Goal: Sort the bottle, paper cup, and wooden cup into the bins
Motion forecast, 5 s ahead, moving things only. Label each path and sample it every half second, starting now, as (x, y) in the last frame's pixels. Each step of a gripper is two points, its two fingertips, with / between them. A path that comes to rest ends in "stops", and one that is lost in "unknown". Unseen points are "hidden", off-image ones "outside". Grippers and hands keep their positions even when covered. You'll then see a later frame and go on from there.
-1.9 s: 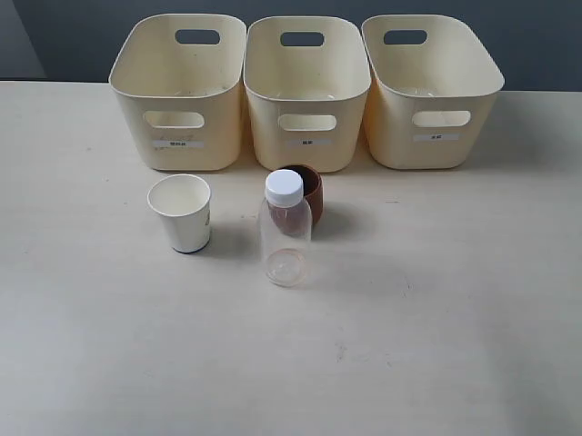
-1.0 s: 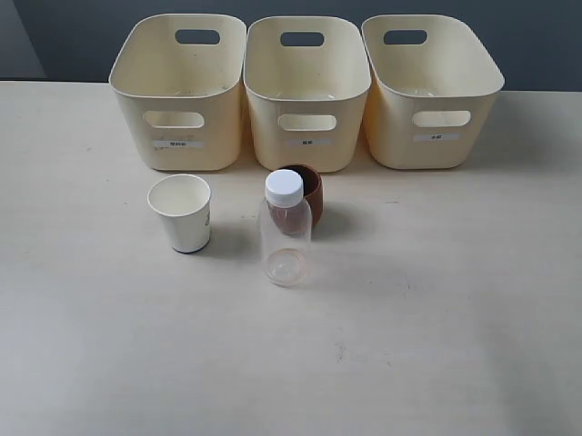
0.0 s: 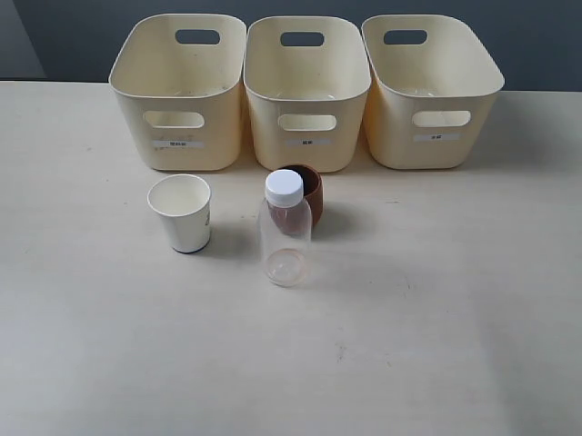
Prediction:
black robot gripper: outside outside outside outside outside outside (404, 21)/(411, 16) (282, 114)/(293, 94) (261, 185)/(301, 138) (256, 190)/(295, 146) (252, 194)/(291, 154)

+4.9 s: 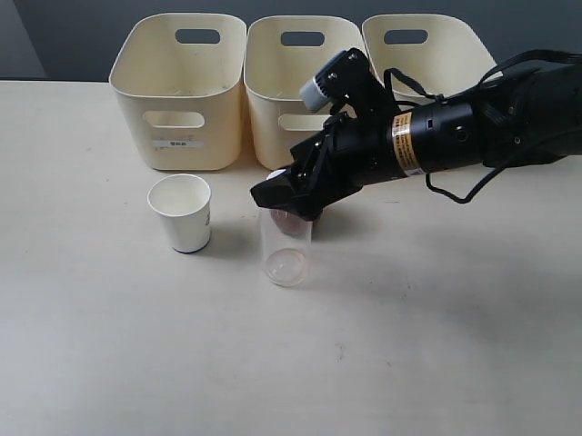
clear plastic bottle with white cap: (286, 229) (286, 229) (286, 229) (287, 229) (277, 195) (240, 84) (165, 15) (157, 21) (164, 32) (170, 40) (177, 51)
black robot gripper: (252, 193)/(291, 153) (253, 196)/(289, 157) (254, 198)/(286, 162) (256, 199)/(281, 168) (252, 165)/(268, 140) (227, 46)/(242, 31) (155, 15)/(171, 2) (130, 12)/(146, 0) (128, 10)/(149, 1) (130, 10)/(157, 3) (133, 22)/(158, 9)

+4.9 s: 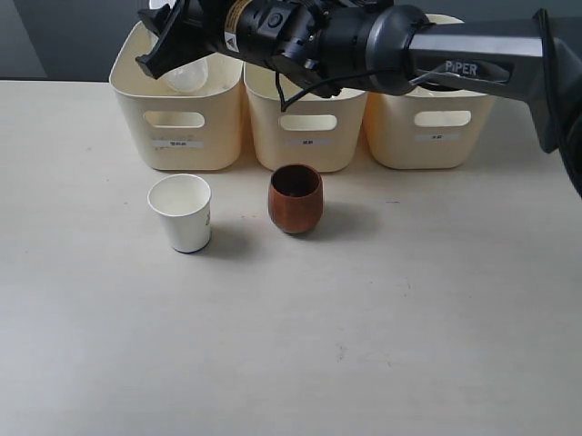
clear plastic bottle with white cap: (176, 45) (178, 75) (179, 105) (179, 111) hidden hidden (179, 111) (179, 111) hidden hidden (179, 111)
white paper cup: (181, 213) (181, 213) (181, 213) (181, 213) (181, 213) (181, 213) (181, 213) (181, 203) (180, 177) (179, 162) hidden
black robot gripper: (139, 15)/(167, 5) (106, 51)/(121, 23) (74, 86)/(75, 40) (105, 155)/(90, 106) (157, 222)/(141, 191) (179, 248)/(165, 224) (178, 253)/(165, 229) (179, 248)/(168, 223) (184, 231)/(175, 203) (186, 179)/(183, 149) (186, 100)/(193, 73)

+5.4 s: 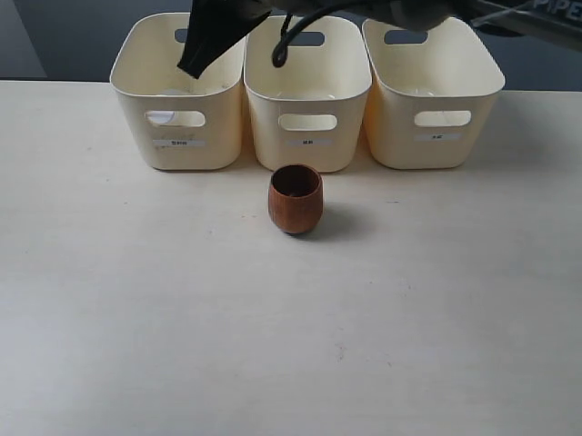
white paper cup: hidden hidden hidden hidden (322, 93) (288, 94) (288, 94) hidden hidden hidden hidden
black robot gripper: (184, 71)/(200, 47) (197, 94)/(215, 67) (216, 92)/(236, 64) (232, 85)/(252, 55) (227, 82)/(243, 44) (213, 94)/(227, 58) (218, 152)/(232, 123) (242, 193)/(256, 166) (263, 220)/(274, 193) (265, 223)/(277, 198) (270, 231)/(284, 207)

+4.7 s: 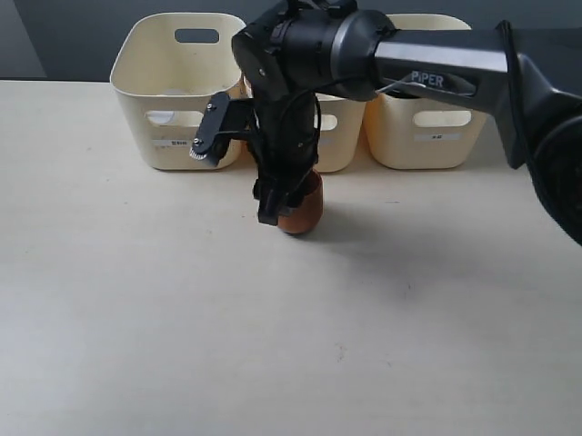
brown wooden cup: (296, 199) (298, 198) (306, 186) (317, 117) (347, 45) hidden (426, 15) (430, 26) (433, 34) (435, 50) (436, 77)
black robot gripper: (267, 222)/(279, 198) (271, 238)/(286, 213) (278, 232)/(292, 204) (289, 167)/(303, 136) (307, 106)/(324, 75) (346, 85)/(369, 50) (371, 75)/(398, 38) (380, 76)/(408, 39) (384, 83)/(412, 45) (401, 78)/(422, 45) (429, 71)/(438, 45)

